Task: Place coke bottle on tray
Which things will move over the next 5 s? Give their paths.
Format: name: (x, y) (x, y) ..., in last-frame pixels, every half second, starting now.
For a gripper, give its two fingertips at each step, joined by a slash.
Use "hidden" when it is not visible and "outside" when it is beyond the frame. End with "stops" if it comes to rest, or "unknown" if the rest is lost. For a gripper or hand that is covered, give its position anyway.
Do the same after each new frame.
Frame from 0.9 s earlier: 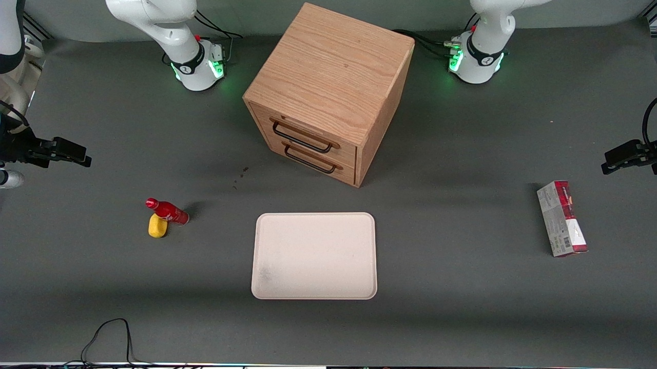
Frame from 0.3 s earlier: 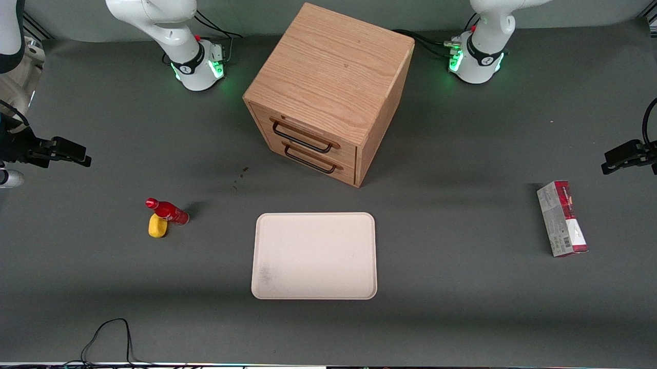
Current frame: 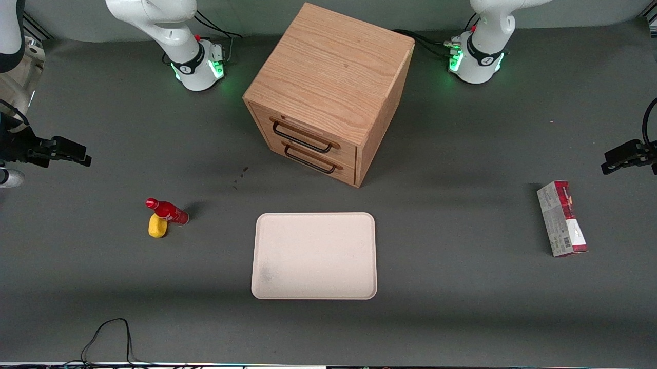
red coke bottle: (169, 212) (169, 212) (169, 212) (169, 212) (169, 212) (169, 212) (169, 212) (169, 212) (152, 208) (127, 193) (102, 175)
gripper: (51, 164)/(89, 163) (56, 160)/(94, 159) (93, 182)/(127, 180) (119, 193)/(150, 191) (132, 202)/(161, 200) (141, 205)/(170, 202) (143, 207)/(169, 204) (152, 207)/(162, 206) (132, 205)/(142, 204) (85, 179)/(98, 177) (66, 165)/(80, 163)

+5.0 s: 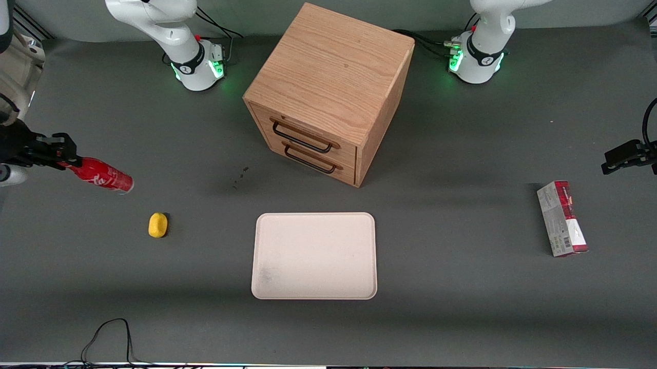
red coke bottle: (102, 174) (155, 203) (224, 201) (244, 233) (263, 262) (266, 266) stops
gripper: (67, 166)/(81, 163) (127, 198)/(141, 193) (204, 191)/(217, 186) (227, 231)/(240, 227) (247, 256)/(258, 253) (252, 262)/(262, 259) (235, 261)/(265, 252) (174, 204)/(214, 196) (107, 164)/(150, 163) (69, 158)/(109, 158) (51, 153)/(90, 155)

